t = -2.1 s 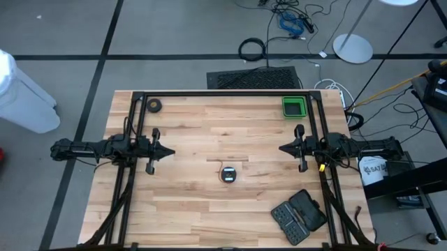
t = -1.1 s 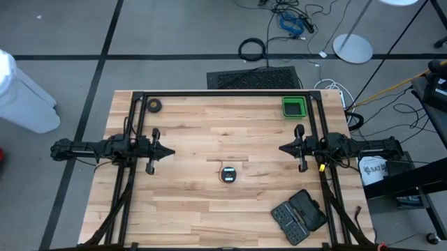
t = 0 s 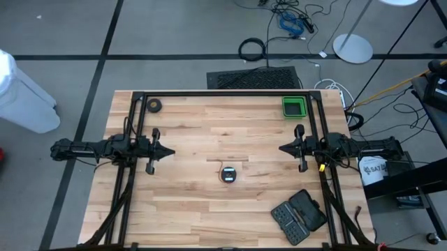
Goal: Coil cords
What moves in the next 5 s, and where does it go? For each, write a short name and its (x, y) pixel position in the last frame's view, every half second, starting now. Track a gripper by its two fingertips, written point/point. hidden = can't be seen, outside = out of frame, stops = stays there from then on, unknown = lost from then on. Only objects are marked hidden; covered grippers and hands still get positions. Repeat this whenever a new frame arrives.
robot's left gripper: (176, 153)/(176, 153) (176, 153)/(176, 153) (176, 153)/(176, 153) (176, 153)/(176, 153) (174, 150)/(174, 150) (169, 142)/(169, 143) (194, 158)/(194, 158) (210, 167)/(210, 167) stops
robot's right gripper: (279, 148)/(279, 148) (279, 148)/(279, 148) (287, 137)/(287, 137) (275, 130)/(275, 130) (258, 148)/(258, 148) (252, 157)/(252, 157) (252, 166)/(252, 166) (246, 183)/(245, 180) (241, 181)/(237, 172) (238, 177)/(234, 169) (232, 176)/(228, 171)

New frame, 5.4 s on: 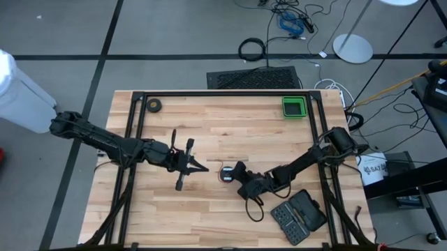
spool of red wire: (227, 174) (226, 174) (226, 174) (226, 173) (228, 173) (231, 174) (233, 174) (233, 172) (232, 168) (232, 165) (232, 165)
robot's left gripper: (209, 171)/(209, 171) (209, 171)/(209, 171) (209, 170)/(209, 170) (213, 164)/(213, 164) (218, 157)/(218, 162) (214, 156)/(214, 162) (215, 158)/(215, 164) (218, 159)/(218, 164) (216, 165)/(216, 171) (214, 162)/(215, 174) (216, 161)/(217, 172)
robot's right gripper: (232, 175)/(229, 172) (232, 172)/(231, 171) (231, 171)/(231, 171) (232, 169)/(232, 169) (234, 167)/(234, 167) (237, 167)/(237, 167) (238, 169)/(238, 169) (237, 162)/(237, 162) stops

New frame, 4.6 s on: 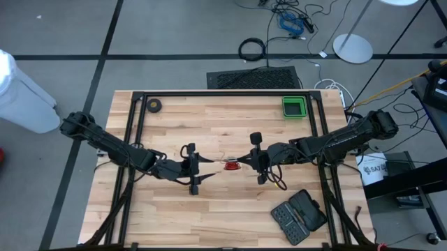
spool of red wire: (232, 165) (232, 165) (233, 165) (233, 165) (233, 165) (233, 165) (233, 165) (233, 165) (234, 164) (235, 159) (234, 153)
robot's left gripper: (214, 162)/(215, 174) (216, 161)/(218, 173) (218, 160)/(220, 171) (223, 161)/(224, 172) (225, 159)/(226, 170) (225, 160)/(226, 169) (225, 159)/(225, 165) (225, 160)/(225, 164) (225, 161)/(225, 162) (229, 166)/(229, 166) (231, 169)/(231, 169)
robot's right gripper: (237, 159)/(237, 159) (238, 160)/(238, 160) (238, 160)/(238, 160) (238, 160)/(238, 160) (238, 160)/(238, 160) (238, 160)/(238, 160) (239, 160)/(239, 160) (239, 160)/(239, 160) (240, 159)/(240, 159) (240, 156)/(240, 156) (241, 149)/(241, 149)

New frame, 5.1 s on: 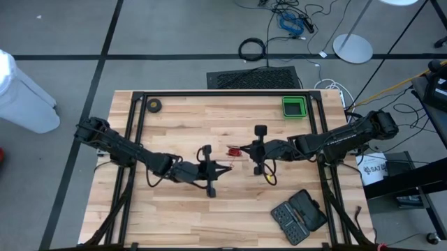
robot's left gripper: (231, 168)/(231, 168) (233, 170)/(233, 170) (238, 171)/(238, 171) (238, 174)/(238, 174) (237, 173)/(237, 180) (223, 175)/(223, 183) (213, 182)/(211, 190) (213, 161)/(214, 169) (216, 157)/(217, 164) (221, 159)/(222, 167) (226, 155)/(228, 163)

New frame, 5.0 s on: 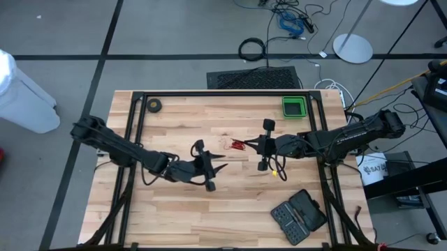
robot's left gripper: (226, 155)/(228, 163) (225, 152)/(227, 159) (220, 159)/(221, 167) (216, 149)/(219, 157) (217, 147)/(221, 154) (220, 147)/(223, 155) (221, 146)/(224, 153) (222, 148)/(225, 156) (224, 152)/(226, 160) (219, 146)/(222, 153) (219, 146)/(222, 153)

